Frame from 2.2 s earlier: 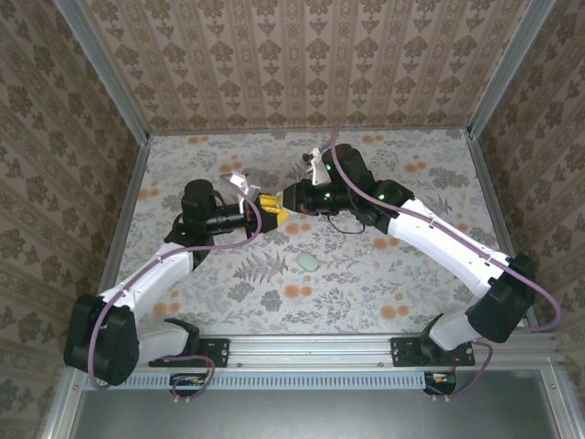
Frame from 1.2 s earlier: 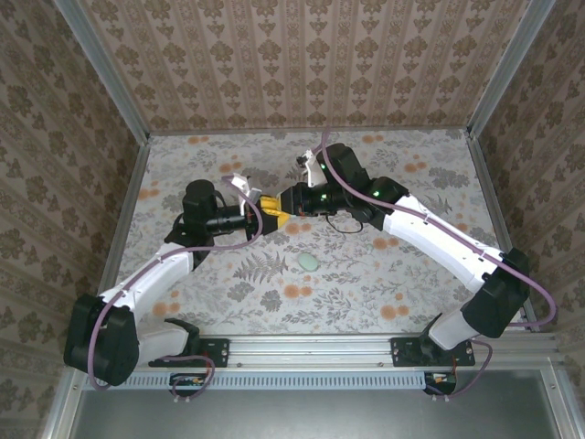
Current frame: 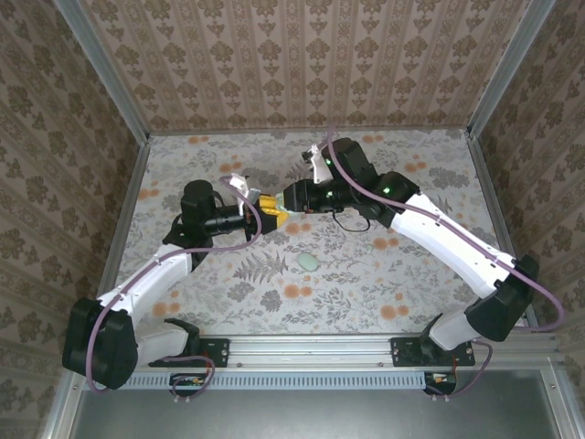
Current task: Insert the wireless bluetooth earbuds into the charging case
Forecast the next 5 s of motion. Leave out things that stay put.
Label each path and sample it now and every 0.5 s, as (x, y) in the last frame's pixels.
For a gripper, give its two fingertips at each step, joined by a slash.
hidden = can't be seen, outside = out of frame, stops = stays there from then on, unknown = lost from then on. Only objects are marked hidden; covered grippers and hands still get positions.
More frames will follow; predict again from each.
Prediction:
mint green charging case: (287, 202) (280, 200) (269, 198) (259, 200) (261, 201) (264, 201) (265, 202) (266, 202) (268, 201) stops
robot's left gripper: (283, 206)/(286, 214) (276, 201)/(279, 207) (264, 200)/(267, 205) (253, 204)/(257, 207) (258, 204)/(262, 208) (260, 203)/(264, 207) (262, 203)/(265, 208) (264, 204)/(267, 209) stops
robot's right gripper: (284, 200)/(293, 200) (294, 193)/(303, 193) (302, 198)/(311, 200) (280, 203)/(286, 203) (264, 202)/(269, 202) (263, 193)/(272, 192) (278, 201)/(292, 196) (274, 203)/(289, 197) (272, 199)/(289, 192) (271, 185)/(288, 180) (272, 185)/(290, 181)

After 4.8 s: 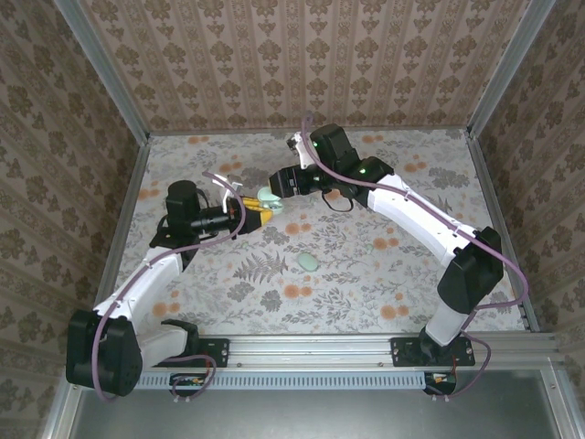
robot's right gripper: (271, 185)/(289, 180) (274, 182)/(292, 178) (287, 195)/(305, 191) (281, 208)/(288, 206) (272, 196)/(278, 195) (268, 190)/(276, 188) (269, 191)/(277, 189) (274, 198)/(284, 196) (278, 199)/(288, 198) (306, 184)/(317, 185) (307, 189)/(318, 188)

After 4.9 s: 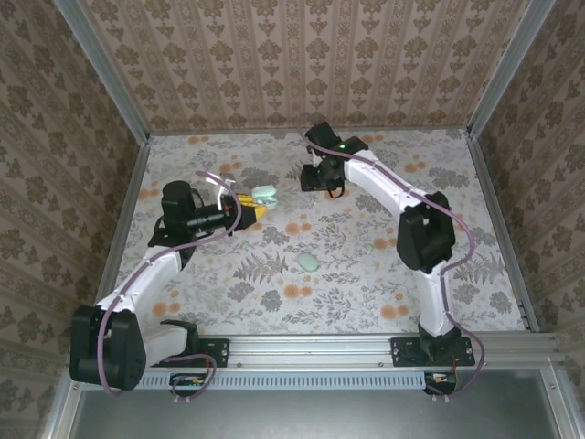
robot's left gripper: (261, 203)/(264, 208) (259, 203)/(262, 208) (258, 205)/(261, 210) (258, 205)/(261, 209) (261, 207)/(264, 211) (268, 208)/(271, 213) stops
robot's right gripper: (307, 187)/(318, 186) (304, 194)/(313, 193) (307, 202)/(316, 200) (311, 203)/(316, 202) (325, 204)/(329, 203) (279, 204)/(282, 203) (271, 202)/(274, 201) (279, 199)/(282, 198) (277, 204)/(280, 203) stops

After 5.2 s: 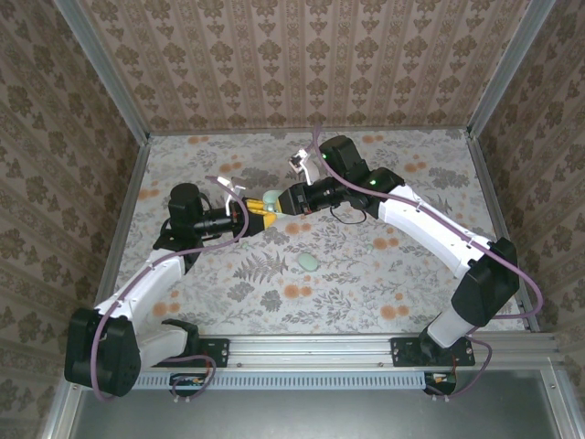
mint green charging case: (275, 204) (275, 204) (275, 204) (276, 204) (277, 201) (283, 197) (283, 196) (284, 194) (282, 193) (280, 179) (276, 198)
robot's left gripper: (272, 209)/(274, 215) (272, 209)/(274, 215) (272, 209)/(274, 215) (271, 208)/(274, 214) (273, 206)/(275, 212) (278, 200)/(281, 208) (281, 200)/(284, 207) (280, 196)/(283, 203) (277, 195)/(282, 203) (256, 199)/(270, 219) (239, 215)/(257, 231)
robot's right gripper: (277, 207)/(283, 205) (278, 205)/(286, 203) (278, 204)/(287, 202) (282, 201)/(292, 199) (293, 176)/(306, 179) (289, 179)/(302, 190) (286, 184)/(295, 197) (283, 189)/(289, 198) (281, 189)/(284, 195) (280, 173)/(283, 178) (273, 192)/(277, 196)

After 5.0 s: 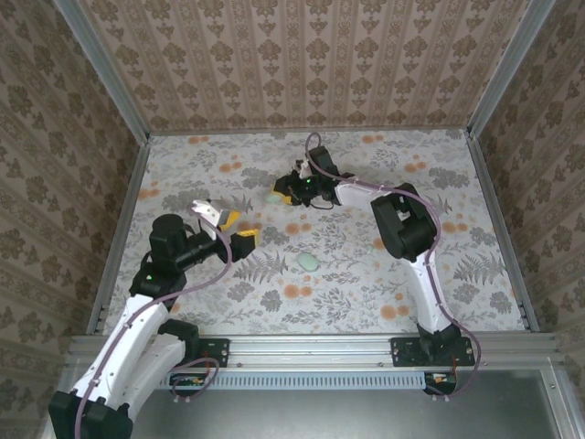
mint green charging case: (276, 198) (275, 205) (277, 208) (277, 208) hidden hidden hidden (277, 210) (277, 210) hidden hidden
mint green charging case: (308, 262) (308, 262) (308, 262) (308, 262) hidden hidden hidden (305, 247) (305, 242) stops
robot's left gripper: (239, 215)/(257, 231) (236, 218)/(255, 233) (237, 219)/(255, 233) (241, 220)/(258, 233) (243, 221)/(260, 233) (241, 220)/(258, 232) (242, 222)/(259, 236) (257, 223)/(269, 242) (278, 224)/(285, 247) (296, 225)/(298, 250) (302, 230)/(302, 253)
robot's right gripper: (273, 191)/(277, 196) (274, 197)/(283, 204) (288, 197)/(301, 203) (298, 246)/(317, 241) (301, 268)/(320, 258) (303, 270)/(318, 260) (309, 267)/(316, 260) (305, 257)/(310, 247) (305, 251)/(309, 239) (309, 253)/(311, 240) (308, 254)/(310, 241)

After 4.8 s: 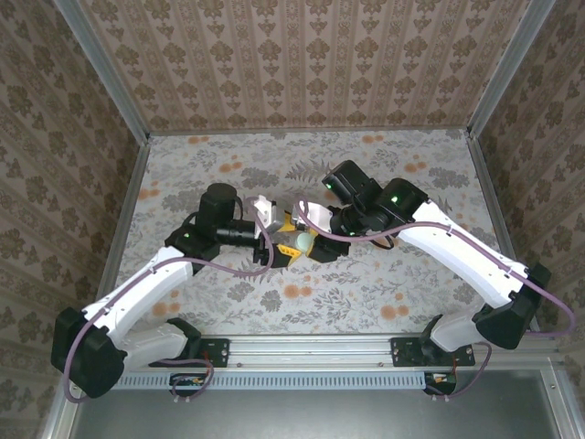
mint green charging case: (305, 242) (305, 240) (302, 233) (297, 220) (293, 208) (292, 200) (294, 199) (295, 197) (297, 198) (300, 197) (302, 196)
robot's left gripper: (300, 229)/(301, 253) (303, 236)/(302, 253) (300, 229)/(301, 241) (291, 218)/(293, 228) (285, 208)/(289, 217) (284, 200)/(288, 210) (288, 200)/(292, 209) (290, 198)/(294, 207) (288, 196)/(294, 210) (284, 194)/(293, 214) (294, 189)/(300, 209)
robot's right gripper: (309, 254)/(310, 241) (308, 254)/(310, 241) (307, 253)/(312, 228) (314, 208)/(332, 195) (305, 193)/(320, 198) (300, 193)/(311, 204) (298, 193)/(303, 200) (299, 193)/(302, 198) (299, 195)/(301, 200) (308, 191)/(310, 196) (308, 193)/(310, 197)

